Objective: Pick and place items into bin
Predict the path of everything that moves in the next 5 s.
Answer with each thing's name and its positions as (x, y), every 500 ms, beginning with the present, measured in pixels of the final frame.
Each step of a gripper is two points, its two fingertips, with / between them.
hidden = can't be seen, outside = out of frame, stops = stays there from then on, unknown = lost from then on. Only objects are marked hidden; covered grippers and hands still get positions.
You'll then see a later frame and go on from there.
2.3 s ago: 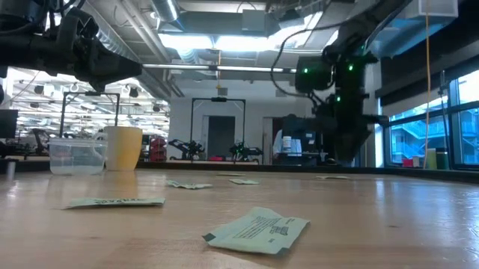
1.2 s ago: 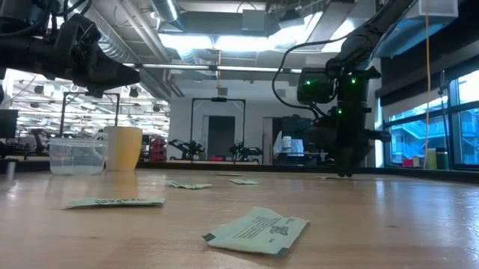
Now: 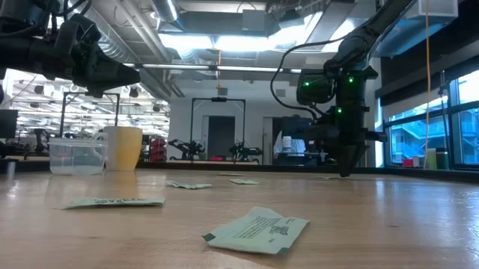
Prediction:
pale green sweetener packet: (334, 178) (333, 177) (334, 163) (357, 98) (403, 40) hidden hidden hidden hidden hidden hidden
robot's left gripper: (140, 80)/(139, 76) (140, 80)/(139, 76) (140, 80)/(139, 76) (140, 80)/(139, 76) (140, 80)/(139, 77) (140, 82)/(139, 79) (140, 82)/(139, 79) (140, 82)/(139, 79) (139, 69)/(137, 64) (160, 64)/(158, 57) (199, 89)/(199, 86)
robot's right gripper: (348, 185)/(348, 185) (343, 183)/(343, 183) (337, 169)/(337, 169) (381, 110)/(381, 110) outside outside outside outside outside (413, 77)/(416, 83) (376, 89)/(379, 94)

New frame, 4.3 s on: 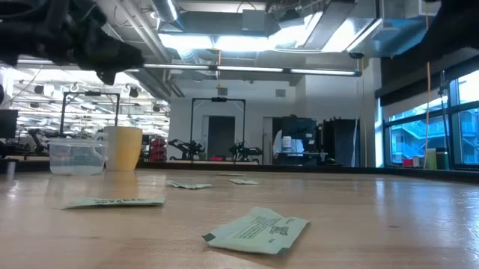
pale green sweetener packet: (231, 175) (231, 175) (231, 175) (231, 175) (231, 175) (231, 175) (230, 174) (233, 174) (232, 165) (213, 131) (161, 134)
robot's left gripper: (146, 62)/(142, 56) (188, 73)/(186, 69) (214, 108)/(214, 107) (226, 137)/(225, 140) (224, 164)/(222, 170) (218, 172)/(217, 176) (217, 174)/(217, 176) (217, 184)/(217, 185) (215, 174)/(215, 174) (201, 122)/(201, 122) (132, 103)/(132, 103)
robot's right gripper: (425, 61)/(428, 68) (391, 85)/(394, 91) (368, 109)/(370, 113) (367, 116)/(369, 118) stops

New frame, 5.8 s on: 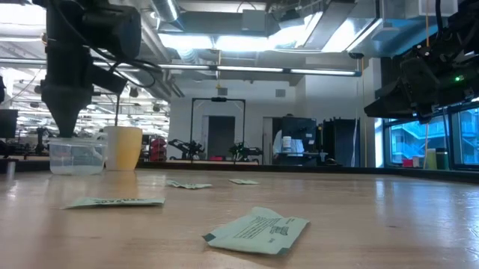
pale green sweetener packet: (78, 140) (82, 154) (87, 169) stops
pale green sweetener packet: (189, 185) (189, 185) (189, 185) (189, 185) (189, 185) (189, 185) (189, 185) (163, 165) (131, 140) (98, 114) (88, 123)
robot's left gripper: (68, 138)/(68, 138) (78, 135)/(78, 136) (146, 111)/(140, 112) (168, 161)/(156, 167) (169, 175)/(156, 183) (170, 185)/(156, 193) (165, 188)/(161, 191) (165, 179)/(164, 179) (156, 101)/(156, 101) (87, 94)/(87, 94) (70, 120)/(70, 120)

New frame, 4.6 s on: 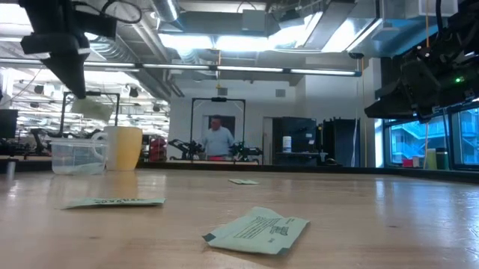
pale green sweetener packet: (91, 109) (87, 126) (82, 143) (85, 153) (82, 163) (80, 168) (80, 168) (80, 168) hidden hidden hidden
robot's left gripper: (84, 98)/(84, 98) (72, 123)/(72, 123) (77, 133)/(77, 133) (79, 137)/(79, 137) (76, 137)/(77, 138) (122, 100)/(121, 99) (153, 84)/(143, 78) (115, 150)/(92, 148) (99, 194)/(77, 198) (96, 195)/(75, 197) (106, 189)/(88, 190)

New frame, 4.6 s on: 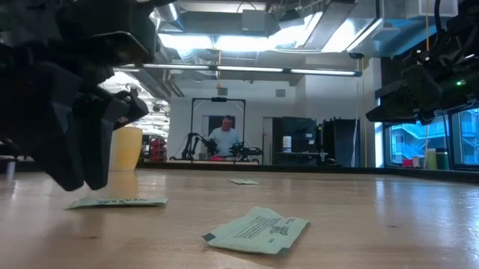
pale green sweetener packet: (117, 203) (120, 201) (123, 200) (126, 197) (110, 151) (104, 109) (94, 120) (82, 149) (82, 157) (81, 162) (80, 164)
robot's left gripper: (100, 188)/(79, 189) (104, 195)/(85, 196) (103, 205)/(85, 210) (95, 209)/(90, 210) (93, 154)/(92, 154) (95, 106)/(95, 106) (90, 114)/(90, 114) (74, 141)/(74, 141) (77, 145)/(78, 146) (97, 131)/(100, 133) (193, 106)/(194, 103)

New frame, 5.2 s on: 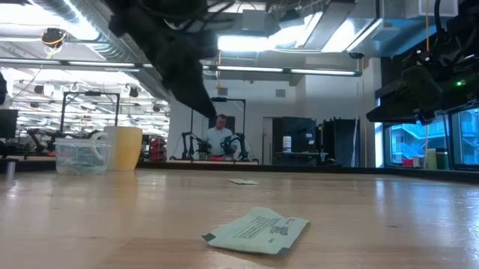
pale green sweetener packet: (244, 182) (244, 182) (244, 182) (242, 181) (240, 181) (223, 153) (194, 123) (144, 132) (94, 140) (89, 155) (87, 160)
robot's left gripper: (213, 117)/(214, 115) (237, 150)/(236, 151) (236, 176)/(236, 179) (233, 179)/(233, 182) (229, 183)/(228, 184) (222, 174)/(222, 174) (186, 109)/(186, 109) (115, 111)/(115, 111) (89, 133)/(89, 133) (80, 142)/(81, 142) (85, 137)/(87, 138)

